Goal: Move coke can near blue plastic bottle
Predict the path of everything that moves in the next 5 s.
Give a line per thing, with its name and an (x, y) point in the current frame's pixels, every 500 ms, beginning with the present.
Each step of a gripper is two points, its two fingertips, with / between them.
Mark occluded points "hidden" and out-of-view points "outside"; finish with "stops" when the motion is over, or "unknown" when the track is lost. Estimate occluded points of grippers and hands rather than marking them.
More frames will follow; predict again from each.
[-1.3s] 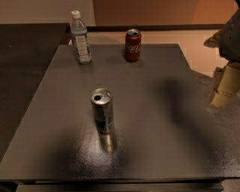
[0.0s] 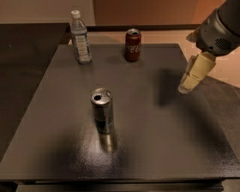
red coke can: (133, 45) (133, 45) (133, 45) (133, 45) (133, 45) (133, 45) (133, 45) (133, 45) (133, 45) (117, 44) (101, 46)
robot gripper: (183, 91)/(187, 38) (168, 81)/(180, 35) (156, 72)/(174, 32) (146, 65)/(169, 32) (138, 59)/(160, 33) (130, 56)/(150, 34) (125, 54)/(140, 34) (124, 51)/(133, 37) (126, 47)/(130, 40) (110, 46)/(115, 39) (94, 49)/(99, 41)

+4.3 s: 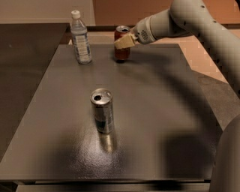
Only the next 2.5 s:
red coke can: (122, 43) (106, 45) (97, 50) (93, 54) stops
robot gripper: (116, 45)/(120, 38) (100, 48)/(105, 40) (90, 53)/(95, 45) (86, 57)/(91, 49) (85, 58)/(90, 49) (84, 65)/(90, 44)

